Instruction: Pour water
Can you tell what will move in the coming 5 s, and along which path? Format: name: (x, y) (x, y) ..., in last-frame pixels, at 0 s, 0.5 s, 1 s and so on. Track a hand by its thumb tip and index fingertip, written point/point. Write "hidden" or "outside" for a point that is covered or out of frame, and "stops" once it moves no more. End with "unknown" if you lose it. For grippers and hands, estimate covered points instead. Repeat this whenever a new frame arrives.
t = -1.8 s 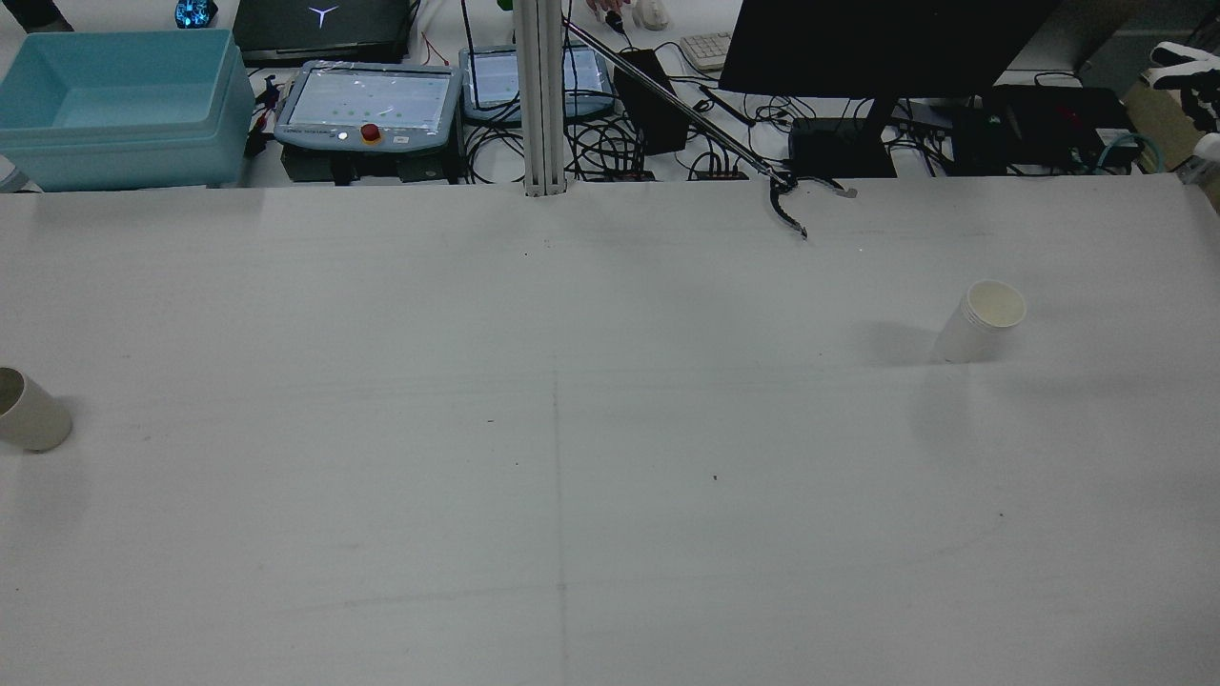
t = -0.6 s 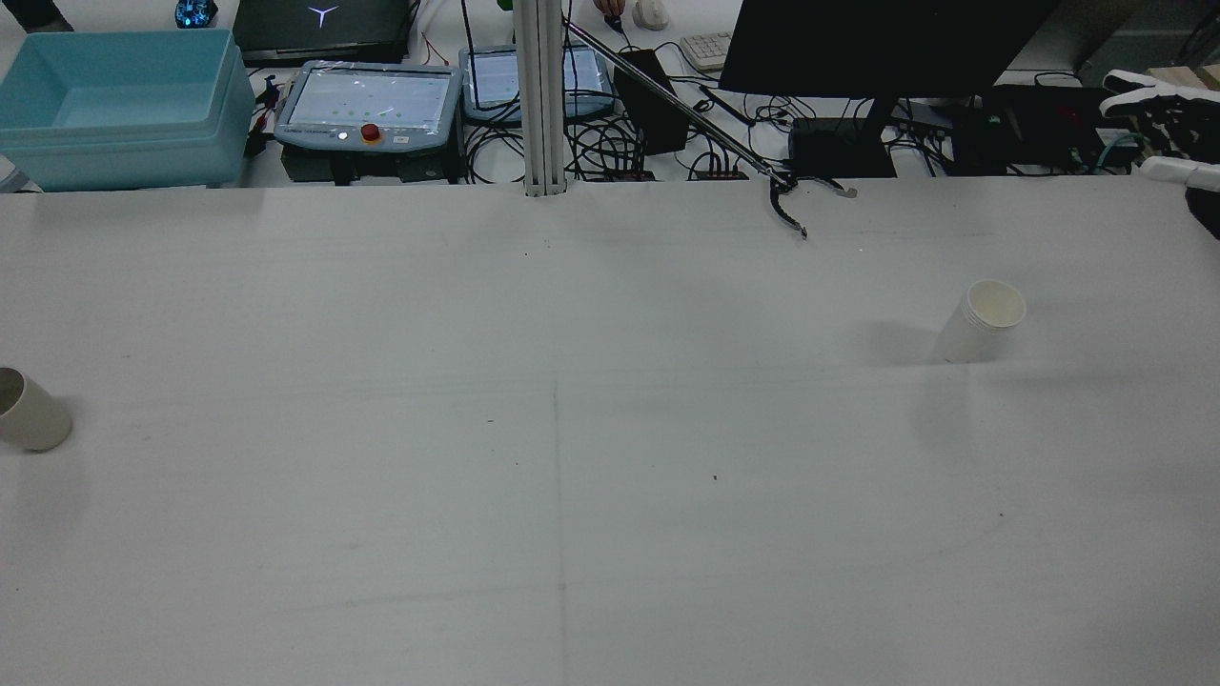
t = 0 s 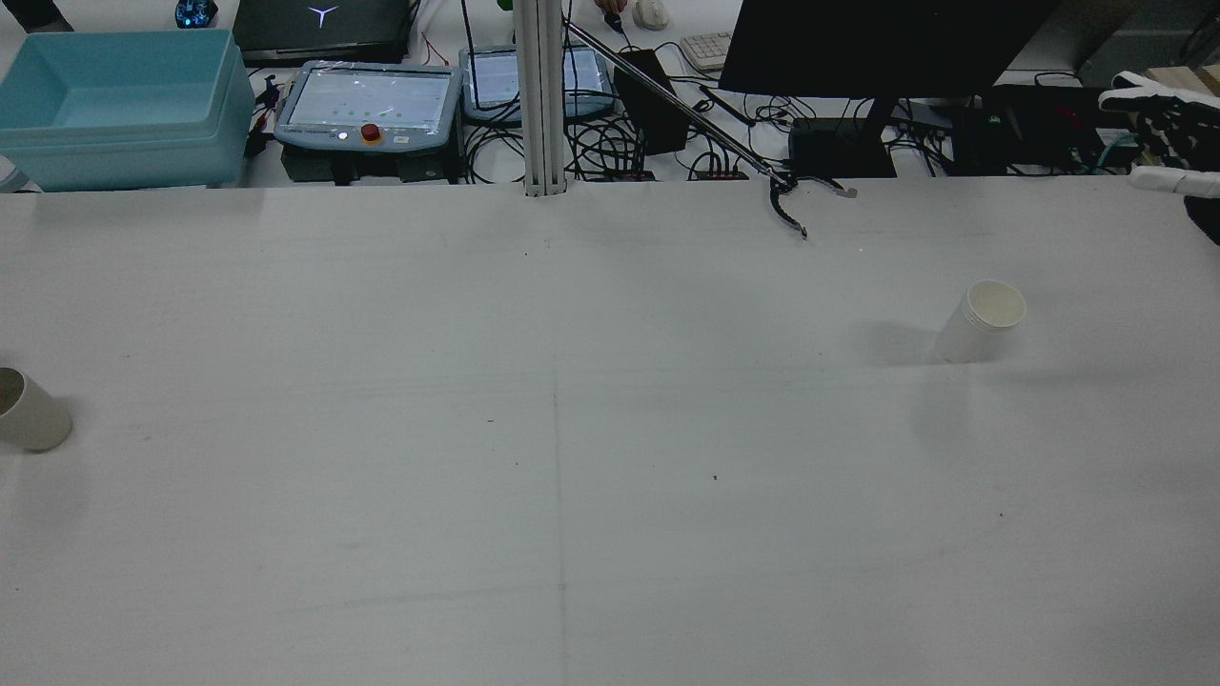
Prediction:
beige cup: (29, 410) (29, 410) (29, 410) (29, 410) (25, 385) (20, 351) (15, 317) (11, 303) (5, 310) (0, 328) (0, 337)
white paper cup: (980, 322) (980, 322) (980, 322) (980, 322) (980, 322) (980, 322) (980, 322) (980, 322) (975, 320) (950, 320) (947, 324)
left robot hand: outside outside (2, 455)/(42, 331) (20, 454)/(60, 362) (29, 426)/(60, 352) (34, 388)/(54, 324) (40, 349)/(48, 296) (38, 331)/(43, 283) (22, 333)/(27, 285) (4, 342)/(6, 294) (0, 347)/(0, 298)
right robot hand: (1130, 175)/(1098, 101) (1136, 177)/(1100, 101) (1140, 179)/(1102, 101) (1143, 181)/(1103, 103) (1130, 208)/(1093, 135) (1110, 246)/(1077, 181) (1090, 284)/(1062, 226) (1058, 316)/(1028, 259) (992, 346)/(963, 283) (928, 360)/(911, 289) (919, 354)/(912, 306)

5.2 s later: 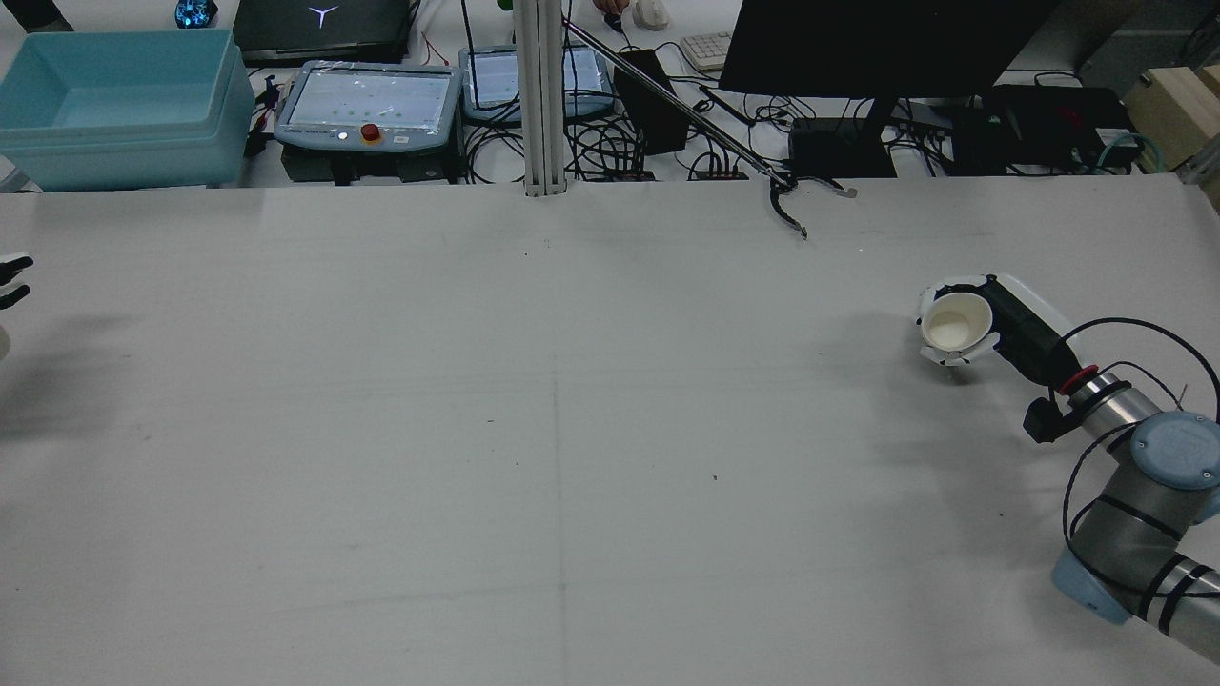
beige cup: (0, 337) (13, 311) (234, 269) (446, 309) (519, 309) (512, 302) (398, 312) (285, 322) (148, 328) (67, 332) (65, 339)
white paper cup: (955, 326) (975, 247) (926, 61) hidden (692, 73) (678, 177) (826, 170) (974, 162) (1010, 211) (973, 265) (982, 266)
left robot hand: (0, 349)/(0, 299) (21, 330)/(27, 280) (273, 307)/(289, 260) (478, 350)/(496, 304) (552, 353)/(571, 307) (546, 347)/(563, 299) (433, 352)/(448, 305) (319, 357)/(333, 311) (186, 359)/(198, 315) (109, 363)/(120, 321) (106, 371)/(115, 328)
right robot hand: (923, 351)/(919, 318) (936, 278)/(938, 243) (863, 92)/(874, 55) (787, 19)/(785, 4) (697, 126)/(651, 48) (686, 224)/(644, 127) (808, 210)/(786, 139) (930, 196)/(928, 150) (964, 232)/(971, 204) (935, 277)/(943, 254) (944, 278)/(951, 254)

